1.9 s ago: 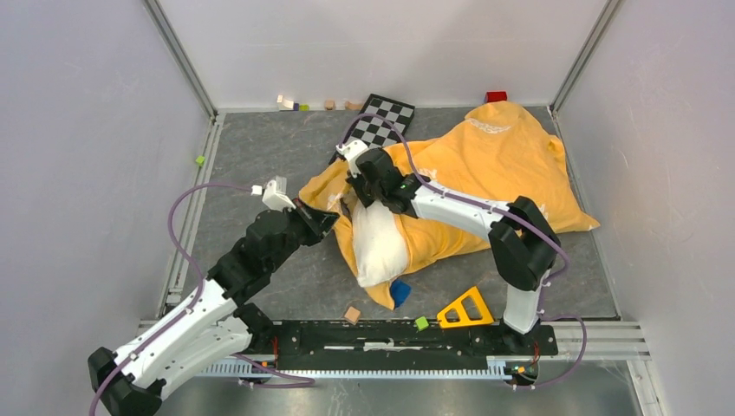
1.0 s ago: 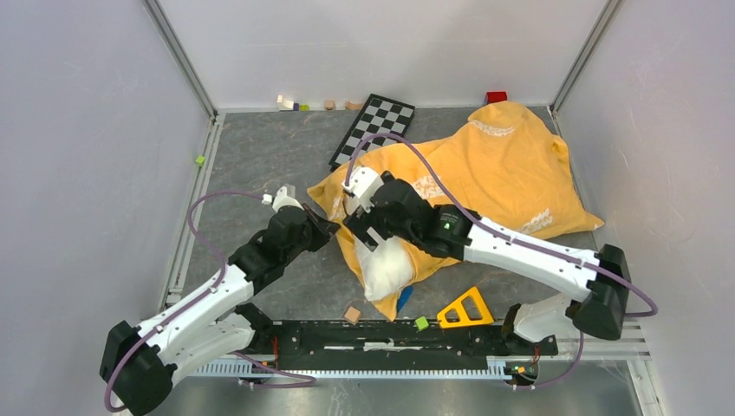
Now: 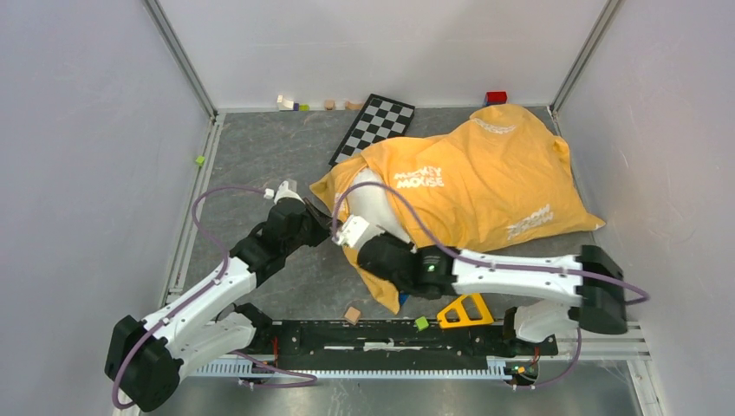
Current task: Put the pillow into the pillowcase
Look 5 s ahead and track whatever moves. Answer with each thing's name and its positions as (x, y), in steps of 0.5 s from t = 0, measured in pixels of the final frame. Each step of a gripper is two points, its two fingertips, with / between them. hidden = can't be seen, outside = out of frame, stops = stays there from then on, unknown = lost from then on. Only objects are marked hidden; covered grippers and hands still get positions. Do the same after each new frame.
orange pillowcase: (459, 192) (459, 192) (459, 192) (459, 192) (459, 192) (456, 193) (453, 193) (452, 193) (452, 194) (450, 198) (444, 198)
robot's left gripper: (340, 222)/(340, 222) (342, 237)/(351, 232) (349, 236)/(355, 233) (359, 234)/(364, 231) (365, 230)/(365, 230) (353, 234)/(353, 234) (355, 232)/(355, 232) (363, 210)/(363, 210) (355, 208)/(355, 208) (349, 214)/(349, 214) (362, 179)/(362, 179)
robot's right gripper: (386, 239)/(386, 239) (381, 237)/(381, 237) (380, 238)/(380, 238) (380, 237)/(380, 237) (381, 238)/(381, 238) (371, 213)/(371, 213) (359, 221)/(359, 221) (358, 206)/(383, 190) (364, 196)/(378, 187) (359, 185)/(385, 169) (369, 203)/(396, 189)

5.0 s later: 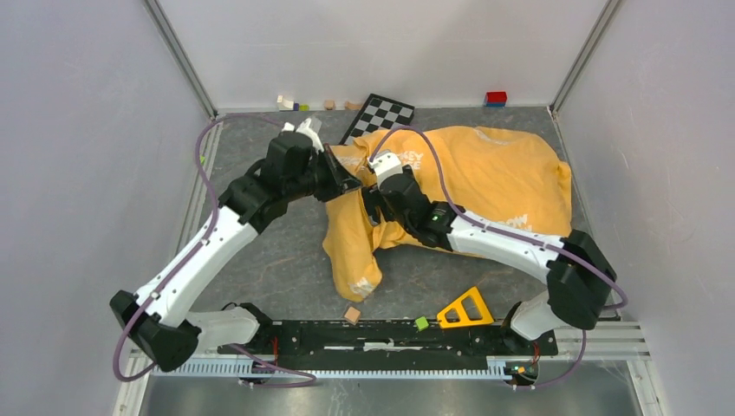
robot's left gripper: (361, 182)/(361, 182) (360, 213)/(360, 213) (345, 218)/(355, 214) (335, 195)/(352, 190) (351, 171)/(351, 171) (376, 205)/(376, 205) (388, 202)/(388, 202) (369, 207)/(381, 199) (364, 240)/(372, 239) (369, 232)/(369, 232) (394, 228)/(394, 228)
robot's right gripper: (371, 205)/(398, 191) (365, 212)/(392, 200) (362, 188)/(383, 179) (368, 195)/(374, 192) (377, 186)/(377, 186) (388, 190)/(388, 190) (352, 191)/(352, 191) (376, 195)/(376, 195) (380, 198)/(380, 198) (379, 226)/(387, 221) (377, 225)/(377, 225)

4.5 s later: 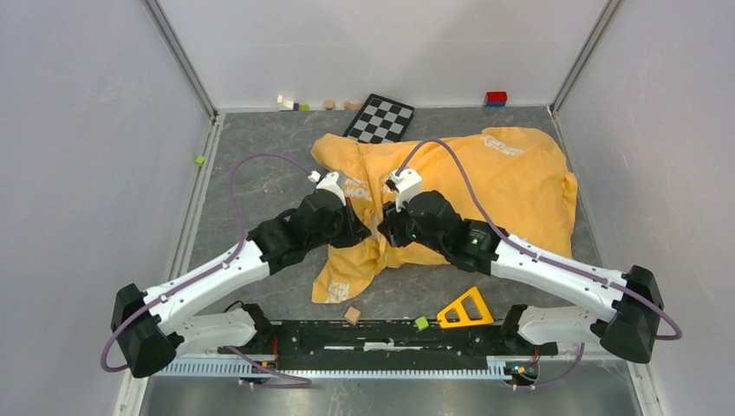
robot's left gripper: (369, 232)/(369, 232) (394, 229)/(394, 229) (390, 234)/(395, 232) (371, 240)/(380, 237) (362, 223)/(366, 222) (392, 223)/(395, 222) (356, 228)/(359, 227) (325, 228)/(331, 226) (322, 219)/(334, 216) (316, 201)/(347, 198) (312, 201)/(344, 198)
robot's right gripper: (380, 226)/(387, 221) (377, 225)/(377, 225) (373, 223)/(373, 223) (373, 221)/(373, 221) (369, 219)/(369, 219) (369, 219)/(369, 219) (366, 220)/(366, 220) (346, 224)/(347, 223) (334, 209)/(363, 191) (379, 199)/(411, 181) (386, 211)/(418, 193)

